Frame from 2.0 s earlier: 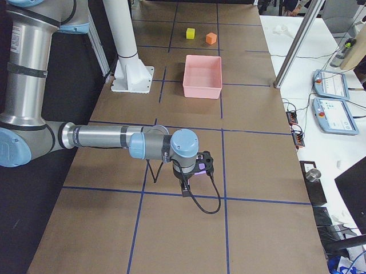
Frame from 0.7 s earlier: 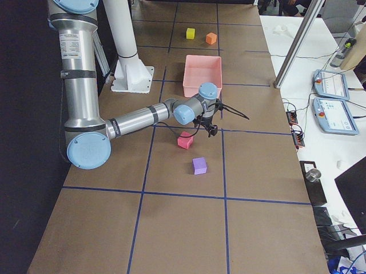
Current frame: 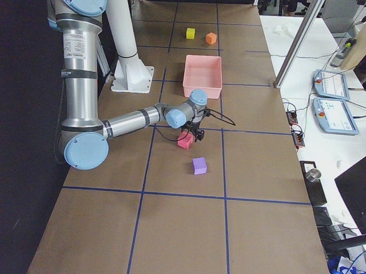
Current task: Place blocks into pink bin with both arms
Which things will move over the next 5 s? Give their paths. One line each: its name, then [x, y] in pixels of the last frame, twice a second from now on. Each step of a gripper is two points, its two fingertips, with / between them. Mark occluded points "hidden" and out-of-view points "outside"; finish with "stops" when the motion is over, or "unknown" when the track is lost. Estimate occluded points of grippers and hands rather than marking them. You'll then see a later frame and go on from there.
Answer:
red block: [185, 140] [182, 140] [182, 139] [184, 136] [189, 118] [194, 93] [196, 69] [200, 73] [205, 80] stops
robot's right gripper: [183, 131]/[196, 140] [177, 133]/[189, 142] [176, 135]/[188, 143] [179, 133]/[189, 140] [188, 116]/[195, 125] [195, 84]/[196, 92] [198, 64]/[196, 72] [199, 65]/[198, 75] [200, 78]/[203, 89] [200, 105]/[207, 117] [196, 132]/[204, 146]

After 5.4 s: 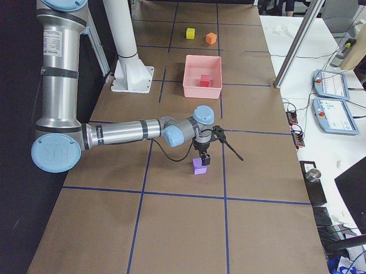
purple block: [200, 166] [200, 166] [199, 167] [202, 139] [204, 111] [205, 85] [199, 68] [196, 80] [195, 87] stops
robot's left gripper: outside outside outside outside outside outside [214, 5]/[209, 9] [216, 13]/[211, 18] [218, 21]/[212, 26] [218, 27]/[211, 32] [214, 32]/[208, 37]
robot's right gripper: [197, 149]/[204, 163] [195, 156]/[201, 171] [193, 160]/[198, 173] [200, 150]/[204, 159] [206, 116]/[208, 124] [202, 78]/[202, 86] [196, 63]/[194, 70] [196, 60]/[194, 70] [196, 62]/[196, 72] [196, 64]/[195, 74] [195, 65]/[195, 75]

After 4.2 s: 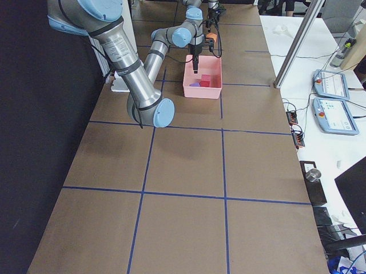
robot's left gripper: [218, 25]/[212, 29] [216, 30]/[210, 34] [215, 33]/[209, 38] [216, 36]/[213, 39] [219, 34]/[217, 37] [219, 33]/[218, 37] [206, 47]/[206, 51] [203, 42]/[200, 48] [201, 30]/[197, 37] [196, 24]/[193, 31] [195, 26]/[193, 32]
robot's right gripper: [196, 63]/[196, 73] [195, 65]/[195, 74] [195, 66]/[195, 75] [196, 67]/[197, 76] [200, 71]/[202, 81] [203, 84]/[208, 94] [203, 95]/[211, 106] [201, 101]/[209, 113] [201, 103]/[208, 115] [199, 107]/[206, 119] [198, 107]/[205, 120]

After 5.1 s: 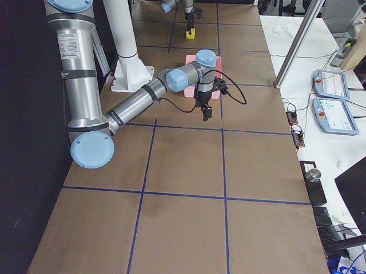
yellow block: [190, 34] [190, 33] [189, 33] [192, 40] [195, 47] [197, 54] [197, 62] [197, 69] [197, 75] stops
robot's left gripper: [195, 26]/[193, 32] [195, 29]/[194, 34] [194, 31]/[192, 34] [201, 30]/[200, 34] [203, 37]/[203, 41] [202, 51]/[203, 56] [207, 36]/[205, 44] [216, 8]/[211, 15] outside outside outside
robot's right gripper: [198, 108]/[205, 120] [198, 108]/[205, 120] [198, 108]/[205, 120] [198, 109]/[205, 122] [196, 126]/[205, 140] [190, 149]/[198, 166] [178, 167]/[184, 187] [173, 177]/[178, 197] [180, 173]/[183, 194] stops

